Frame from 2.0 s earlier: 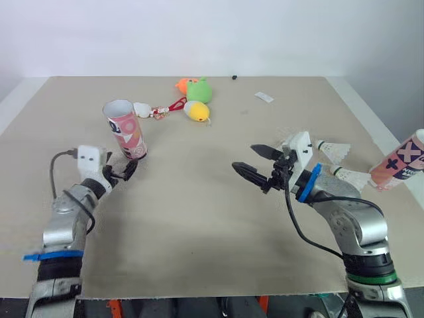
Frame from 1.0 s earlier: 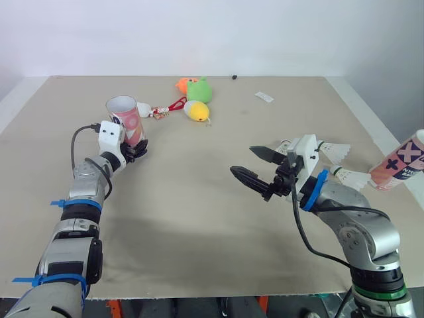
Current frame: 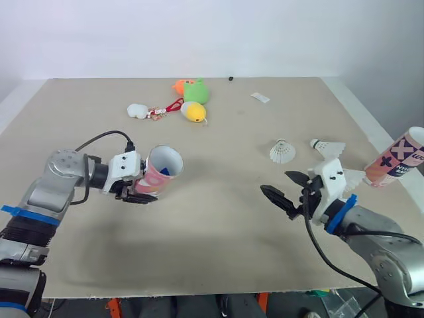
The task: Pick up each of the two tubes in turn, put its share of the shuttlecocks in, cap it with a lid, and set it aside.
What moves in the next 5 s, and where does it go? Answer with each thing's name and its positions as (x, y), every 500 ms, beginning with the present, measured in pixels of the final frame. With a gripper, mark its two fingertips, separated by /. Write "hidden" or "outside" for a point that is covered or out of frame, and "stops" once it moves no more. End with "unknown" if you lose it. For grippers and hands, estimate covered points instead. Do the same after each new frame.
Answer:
pink shuttlecock tube: (158, 173) (159, 179) (160, 183) (160, 183) (160, 183) (161, 183) (162, 183) (165, 185) (168, 187) stops
white shuttlecock: (282, 152) (282, 152) (282, 151) (280, 150) (256, 148) (205, 153) (179, 165) (177, 173) (174, 181) stops
white shuttlecock: (347, 177) (347, 177) (347, 177) (348, 177) (348, 178) hidden (352, 179) (354, 180) (355, 181) (357, 181) (359, 181)
white shuttlecock: (329, 150) (329, 150) (330, 150) (330, 150) (331, 150) (332, 151) (334, 152) (336, 153) (338, 154) (340, 155) (342, 156)
white round lid: hidden hidden (351, 214) (352, 214) (352, 215) (351, 215) hidden hidden (359, 217) (361, 218) (363, 219)
left gripper: (151, 181)/(158, 199) (150, 186)/(157, 205) (150, 190)/(156, 209) (150, 190)/(156, 210) (150, 191)/(156, 210) (150, 191)/(156, 210) (152, 192)/(158, 211) (155, 193)/(161, 213) (158, 195)/(164, 214) stops
right gripper: (284, 172)/(260, 186) (279, 158)/(257, 170) (276, 148)/(258, 156) (276, 144)/(266, 149) (253, 148)/(249, 150) (206, 162)/(204, 166) (213, 173)/(209, 179) (283, 180)/(273, 190) (352, 187)/(338, 201) (361, 186)/(348, 197) (353, 184)/(344, 190)

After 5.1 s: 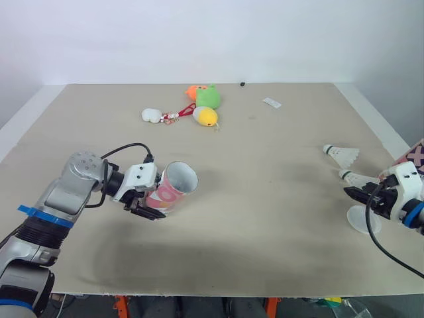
white shuttlecock: (359, 181) (300, 180) (240, 180) (181, 180) (181, 180) (180, 181) (180, 182) hidden hidden hidden hidden
white shuttlecock: (343, 156) (344, 156) (346, 156) (348, 156) (347, 156) (346, 156) (345, 156) (292, 162) (238, 168) (185, 174) (181, 178)
right gripper: (352, 184)/(343, 189) (299, 180)/(296, 189) (247, 177)/(248, 190) (195, 174)/(201, 191) (242, 167)/(243, 181) (290, 160)/(285, 171) (338, 154)/(327, 161) (288, 157)/(283, 169) (238, 159)/(238, 177) (187, 162)/(193, 185) (189, 141)/(195, 170)

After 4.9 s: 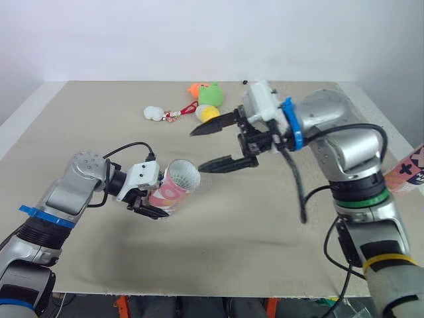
pink shuttlecock tube: (174, 186) (176, 185) (174, 186) (173, 187) (178, 185) (194, 179) (212, 177) (226, 194) (222, 193) (220, 189) (218, 193)
white shuttlecock: (181, 178) (182, 178) (180, 179) (179, 179) (183, 177) (197, 169) (211, 164) (227, 182) (224, 180) (222, 177) (219, 180)
white round lid: hidden hidden hidden (370, 224) hidden (386, 235) (385, 233) (383, 231) (377, 226) (363, 221) (293, 189)
left gripper: (164, 195)/(170, 215) (166, 195)/(172, 215) (164, 195)/(170, 215) (163, 195)/(169, 215) (170, 194)/(176, 213) (196, 189)/(199, 210) (220, 185)/(225, 204) (232, 202)/(234, 223) (228, 201)/(231, 222) (226, 198)/(229, 218) (223, 201)/(225, 222)
right gripper: (189, 134)/(197, 170) (185, 168)/(187, 172) (178, 169)/(180, 174) (170, 171)/(174, 176) (209, 161)/(210, 165) (252, 154)/(252, 158) (327, 171)/(326, 180) (383, 196)/(379, 219) (384, 204)/(377, 225) (361, 207)/(360, 211) (285, 172)/(286, 177)

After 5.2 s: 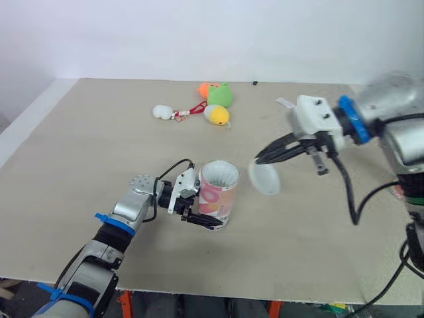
pink shuttlecock tube: (217, 194) (217, 195) (218, 196) (218, 196) (219, 197) (217, 196) (216, 197) (213, 195) (211, 197) (207, 198) (196, 199)
white round lid: (264, 177) (232, 172) (225, 174) (223, 177) (225, 182) (222, 180) (221, 182) (217, 179) (213, 181) (208, 182) (195, 183)
left gripper: (222, 203)/(224, 223) (220, 204)/(222, 224) (219, 204)/(220, 224) (219, 203)/(221, 224) (219, 203)/(221, 225) (218, 203)/(219, 224) (217, 204)/(219, 225) (215, 202)/(216, 223) (212, 204)/(214, 229) (187, 201)/(185, 231) (175, 190)/(175, 222)
right gripper: (255, 158)/(256, 163) (218, 156)/(219, 161) (210, 160)/(212, 164) (207, 164)/(211, 168) (209, 169)/(212, 173) (193, 156)/(209, 177) (213, 178)/(215, 182) (210, 176)/(213, 180) (245, 141)/(258, 170) (262, 185)/(272, 216) (227, 190)/(234, 223)

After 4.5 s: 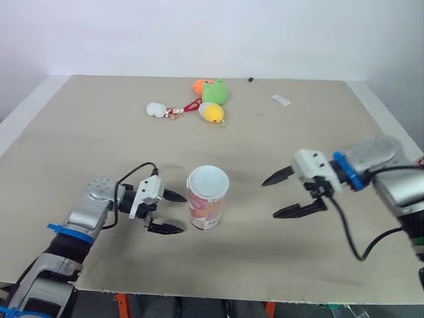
pink shuttlecock tube: (207, 198) (196, 199) (185, 201) (176, 204) (170, 203) (168, 203) (166, 203) (167, 203) (174, 203) (176, 202) (182, 199)
white round lid: (208, 182) (195, 183) (183, 184) (174, 188) (168, 186) (165, 186) (163, 187) (165, 187) (172, 187) (175, 184) (182, 176)
left gripper: (187, 201)/(185, 231) (175, 190)/(175, 222) (162, 180)/(165, 213) (157, 181)/(161, 214) (156, 187)/(159, 219) (150, 191)/(153, 222) (142, 195)/(147, 225) (143, 195)/(148, 225) (159, 191)/(162, 221) (162, 191)/(165, 220) (163, 189)/(167, 219)
right gripper: (262, 185)/(272, 216) (227, 190)/(234, 223) (193, 196)/(195, 229) (185, 199)/(185, 231) (181, 197)/(182, 228) (181, 200)/(183, 229) (183, 203)/(185, 232) (184, 204)/(185, 232) (184, 201)/(184, 231) (185, 201)/(186, 229) (187, 201)/(184, 224)

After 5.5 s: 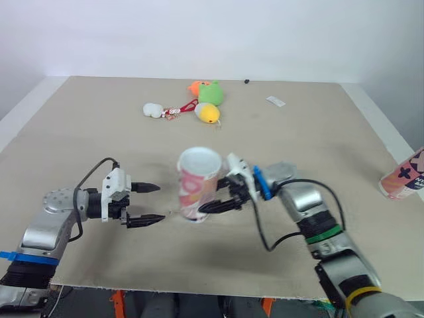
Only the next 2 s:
pink shuttlecock tube: (198, 185) (270, 161) (333, 143) (358, 146) (372, 145)
white round lid: (200, 161) (276, 140) (343, 124) (375, 127) (403, 127)
left gripper: (161, 188)/(166, 217) (183, 169)/(188, 201) (203, 153)/(207, 187) (210, 151)/(214, 184) (211, 148)/(215, 182)
right gripper: (202, 188)/(197, 210) (273, 167)/(260, 183) (334, 151)/(314, 162) (355, 157)/(333, 165) (358, 164)/(327, 173)

